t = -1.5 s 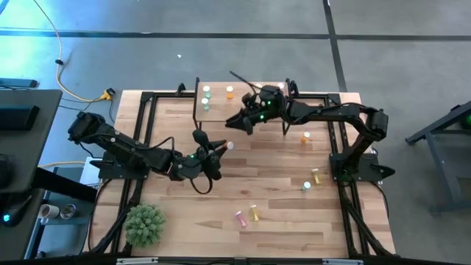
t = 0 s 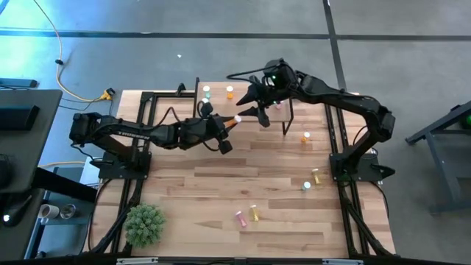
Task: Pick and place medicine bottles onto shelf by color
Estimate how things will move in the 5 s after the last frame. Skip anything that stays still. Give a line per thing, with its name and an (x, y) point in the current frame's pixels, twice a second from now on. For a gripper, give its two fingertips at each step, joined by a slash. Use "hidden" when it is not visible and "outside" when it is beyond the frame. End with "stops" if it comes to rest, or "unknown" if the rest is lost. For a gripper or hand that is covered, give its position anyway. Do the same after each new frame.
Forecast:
orange medicine bottle: (233, 121) (233, 119) (233, 117) (233, 116) (233, 114) (235, 107) (233, 93) (231, 97) (230, 102) stops
robot's left gripper: (235, 119)/(237, 123) (235, 115)/(238, 119) (236, 113)/(238, 118) (236, 113)/(238, 118) (235, 113)/(239, 120) (222, 106)/(228, 116) (203, 102)/(210, 111) (197, 102)/(204, 110) stops
robot's right gripper: (239, 114)/(237, 106) (239, 116)/(237, 107) (235, 120)/(235, 111) (235, 118)/(234, 113) (235, 119)/(234, 113) (236, 109)/(236, 104) (233, 92)/(234, 87) (231, 100)/(231, 95) (229, 105)/(229, 101) stops

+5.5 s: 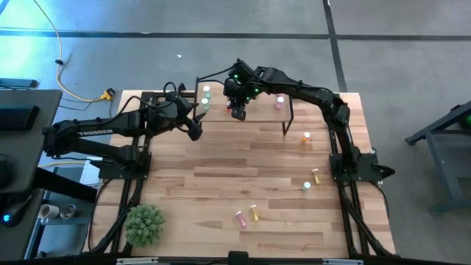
robot's right gripper: (228, 108)/(229, 103) (228, 108)/(229, 103) (229, 107)/(230, 102) (228, 107)/(229, 101) (226, 105)/(227, 99) (230, 101)/(231, 94) (247, 138)/(247, 132) (257, 167)/(258, 161) (265, 180)/(268, 174) (280, 184)/(285, 178) (298, 176)/(304, 171)

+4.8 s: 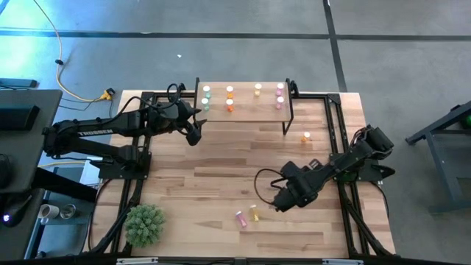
robot's right gripper: (297, 178)/(303, 173) (309, 169)/(316, 164) (317, 172)/(324, 169) (315, 175)/(322, 173) (313, 175)/(320, 176) (314, 177)/(321, 178) (316, 179)/(323, 180) (314, 181)/(321, 181) (314, 177)/(317, 177) (307, 164)/(310, 164) (290, 154)/(293, 153)

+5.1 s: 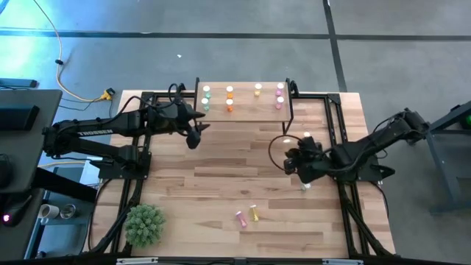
yellow medicine bottle: (288, 146) (273, 134) (265, 129) (261, 127) (258, 119) (255, 110) (253, 108) (252, 106) (253, 105) hidden hidden
robot's right gripper: (286, 152)/(289, 151) (270, 139)/(272, 136) (260, 129)/(263, 127) (256, 125)/(260, 124) (254, 116)/(257, 116) (252, 110)/(255, 109) (251, 108)/(255, 106) (250, 108)/(256, 106) (251, 107)/(257, 105) (249, 96)/(255, 92) (251, 97)/(257, 94)

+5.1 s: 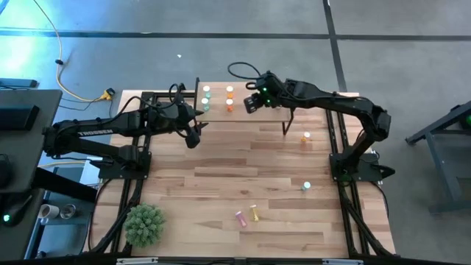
robot's left gripper: (204, 114)/(208, 123) (203, 114)/(207, 123) (203, 114)/(207, 123) (203, 114)/(207, 123) (203, 114)/(207, 123) (203, 114)/(207, 123) (203, 113)/(207, 122) (198, 95)/(204, 104) (190, 83)/(197, 92) (183, 75)/(191, 83) (180, 70)/(188, 79)
robot's right gripper: (252, 98)/(258, 96) (248, 106)/(254, 103) (248, 107)/(255, 104) (249, 106)/(255, 103) (249, 107)/(255, 105) (249, 105)/(256, 103) (251, 108)/(257, 105) (248, 110)/(254, 108) (237, 89)/(242, 86) (240, 88)/(248, 85) (250, 92)/(258, 90)

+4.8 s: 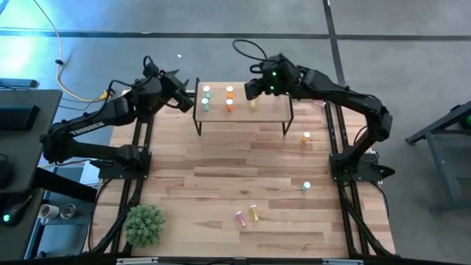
yellow medicine bottle: (253, 102) (253, 102) hidden hidden hidden hidden hidden hidden (229, 84) (227, 82) (220, 85)
robot's left gripper: (180, 70)/(188, 79) (179, 71)/(188, 80) (179, 72)/(188, 80) (179, 72)/(188, 80) (179, 73)/(187, 82) (179, 74)/(187, 83) (180, 76)/(187, 84) (194, 88)/(200, 97) (212, 93)/(214, 101) (220, 87)/(220, 98) (218, 85)/(219, 96)
robot's right gripper: (247, 84)/(255, 81) (249, 98)/(258, 97) (249, 101)/(258, 99) (249, 105)/(258, 103) (252, 105)/(259, 104) (252, 106)/(257, 105) (253, 105)/(256, 104) (244, 98)/(248, 96) (233, 92)/(234, 88) (233, 92)/(232, 88) (226, 94)/(226, 90)

